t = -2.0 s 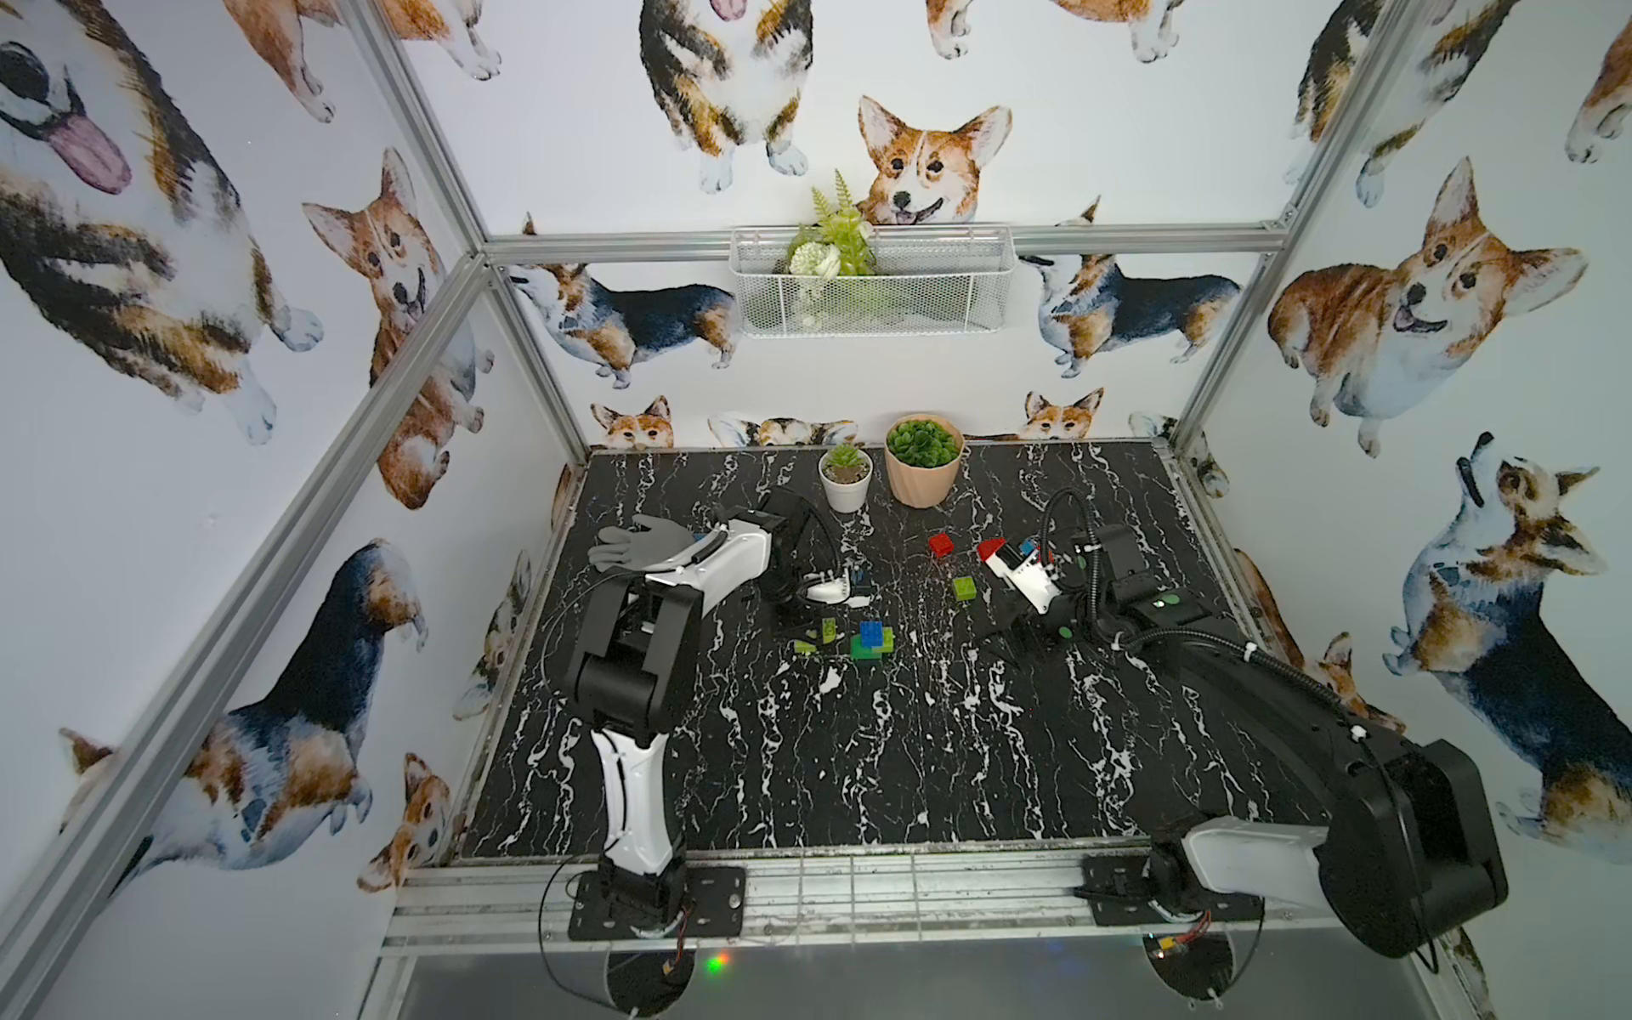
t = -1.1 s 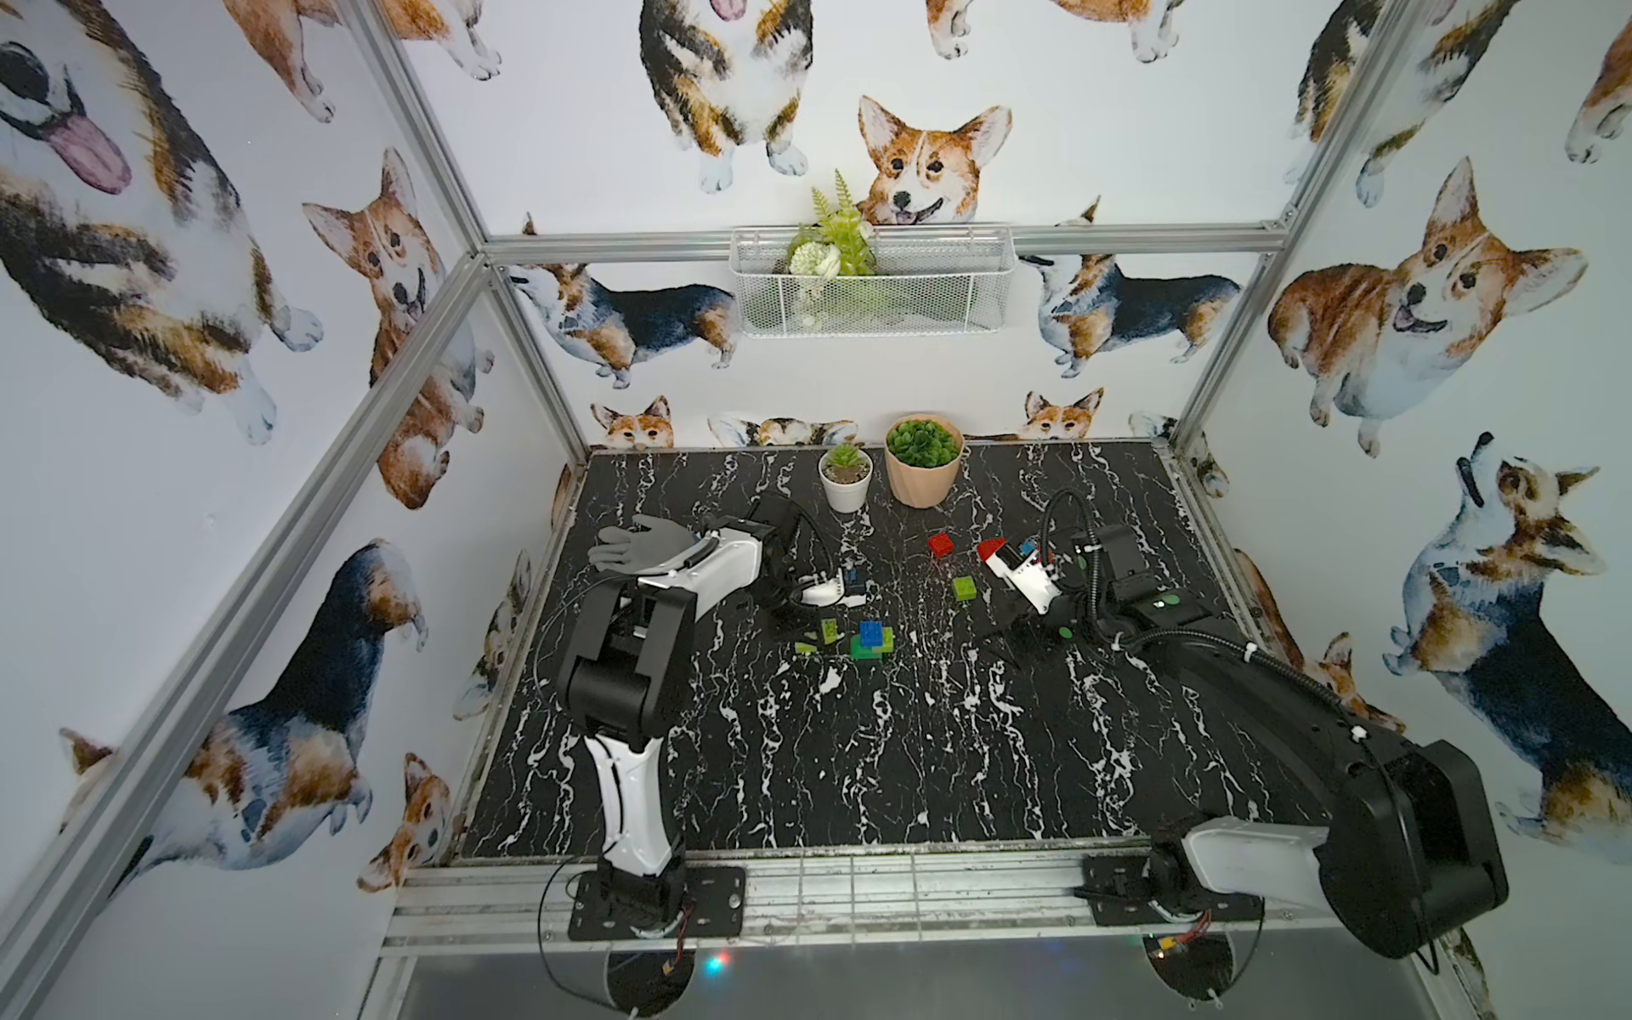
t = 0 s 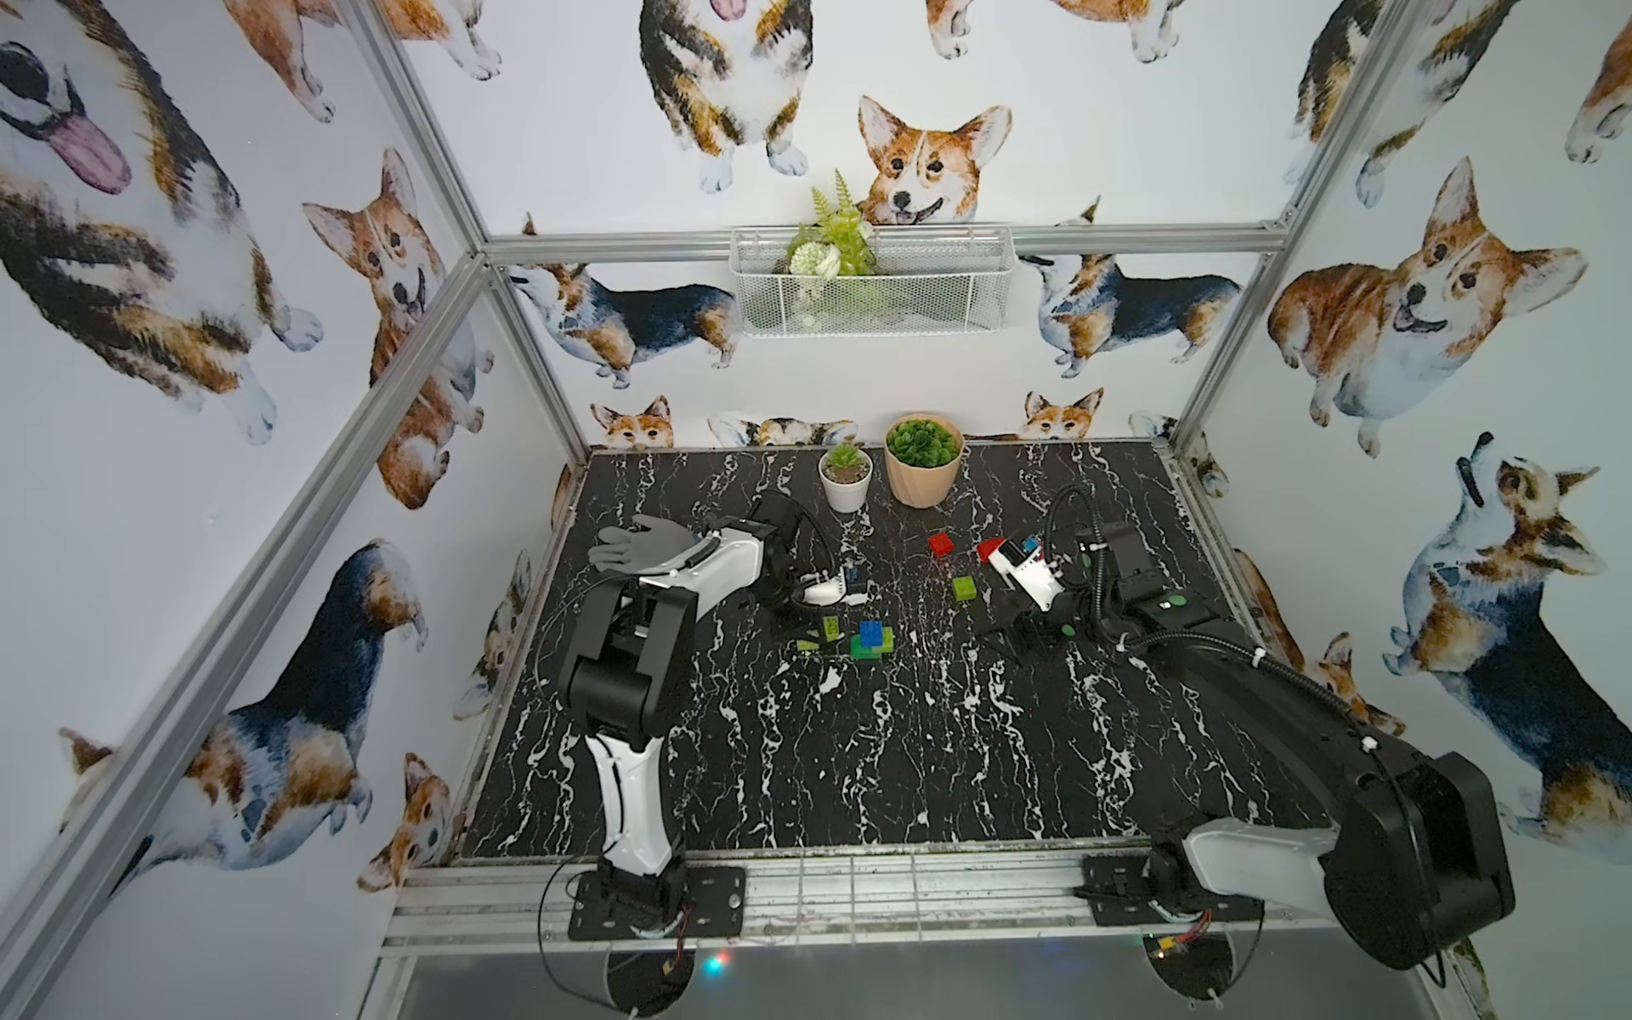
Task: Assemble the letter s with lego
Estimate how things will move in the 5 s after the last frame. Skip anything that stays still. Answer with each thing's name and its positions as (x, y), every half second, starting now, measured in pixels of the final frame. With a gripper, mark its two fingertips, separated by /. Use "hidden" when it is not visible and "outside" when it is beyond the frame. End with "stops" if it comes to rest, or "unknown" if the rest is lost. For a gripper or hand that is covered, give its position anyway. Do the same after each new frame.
long lime green lego piece: (821, 627) (798, 630) (803, 630) (806, 630) (807, 630) (808, 630) (808, 630) (808, 630) (809, 625) (818, 613) (855, 608)
small lime green lego brick: (808, 640) (783, 640) (788, 638) (791, 637) (791, 637) (791, 637) (793, 637) (793, 637) (794, 633) (803, 624) (837, 620)
left gripper: (819, 640)/(819, 620) (793, 640)/(796, 620) (793, 623)/(804, 599) (786, 616)/(797, 589) (775, 629)/(779, 599) (778, 641)/(780, 612) (785, 645)/(785, 619) (789, 644)/(789, 621) (791, 638)/(791, 618) (800, 629)/(797, 609) (837, 623)/(832, 605)
right gripper: (1005, 658)/(984, 637) (1005, 658)/(984, 637) (1005, 658)/(984, 636) (996, 654)/(980, 631) (974, 645)/(968, 620) (955, 641)/(955, 613) (944, 645)/(947, 617) (940, 645)/(943, 619) (934, 647)/(937, 621) (922, 649)/(924, 624) (904, 644)/(906, 618)

